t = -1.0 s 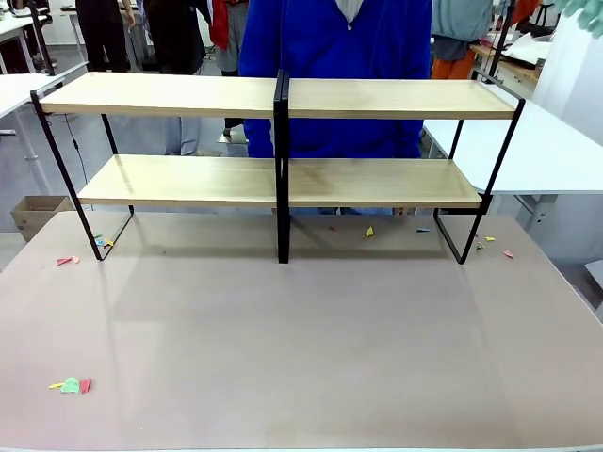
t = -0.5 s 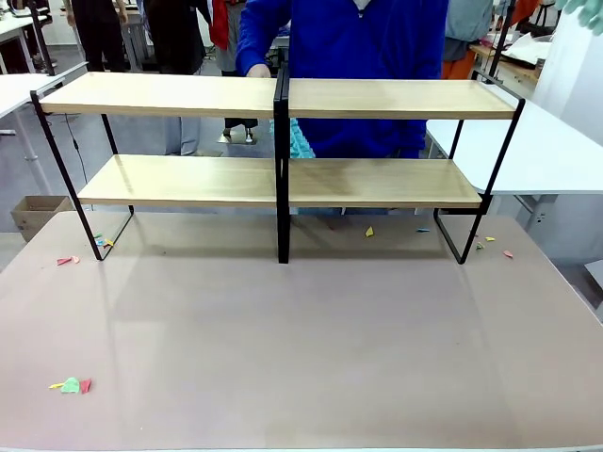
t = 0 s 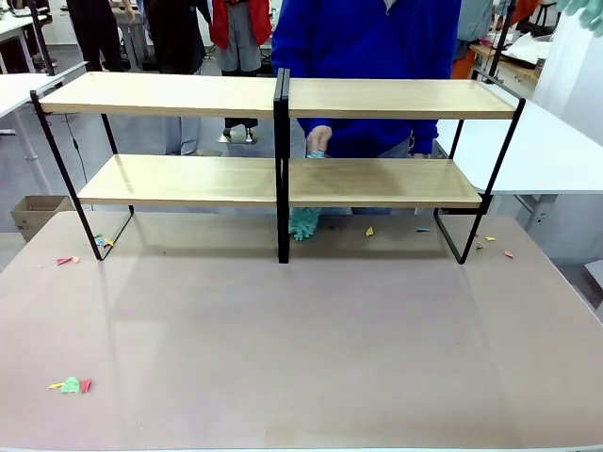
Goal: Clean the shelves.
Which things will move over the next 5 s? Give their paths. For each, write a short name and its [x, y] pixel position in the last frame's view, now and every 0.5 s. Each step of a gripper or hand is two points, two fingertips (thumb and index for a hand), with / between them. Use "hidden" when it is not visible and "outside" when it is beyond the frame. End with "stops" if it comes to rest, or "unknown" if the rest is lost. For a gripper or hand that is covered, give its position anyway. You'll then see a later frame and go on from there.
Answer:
teal microfiber duster: [584, 14] [531, 151] [525, 273] [511, 315] [486, 324] [469, 311] [458, 316] [442, 316] [433, 302] [435, 310] [433, 311]
teal microfiber duster: [309, 189] [380, 194] [413, 190] [414, 182] [373, 175] [334, 182] [363, 190] [396, 195] [405, 182] [389, 173] [380, 173]
yellow paper scrap: [369, 232] hidden hidden hidden [423, 234] [423, 234] hidden hidden [438, 230] stops
blue paper scrap: [423, 230] [423, 230] hidden [457, 228] stops
human hand on the left: [323, 151]/[315, 157] [375, 154]/[369, 160] [400, 149]/[395, 156] [386, 141]/[381, 149] [331, 141]/[331, 150] [293, 152]/[290, 159] [329, 153]/[325, 160] [365, 153]/[360, 159] [363, 146]/[364, 155] [343, 142]/[345, 151] [335, 142]/[337, 151]
human hand on the right: [416, 183]/[422, 193] [423, 180]/[429, 191] [419, 179]/[424, 190] [419, 182]/[424, 193] [411, 189]/[416, 199] [402, 192]/[408, 202] stops
robot's left gripper: outside outside outside outside outside outside outside outside [37, 245]/[49, 287] [31, 243]/[42, 284] [30, 244]/[41, 285]
robot's right gripper: outside outside outside outside [595, 327]/[601, 328] [566, 316]/[571, 317] [558, 315]/[562, 316] [517, 331]/[519, 330] [498, 315]/[499, 314] [502, 312]/[506, 301] [521, 243]/[522, 233]

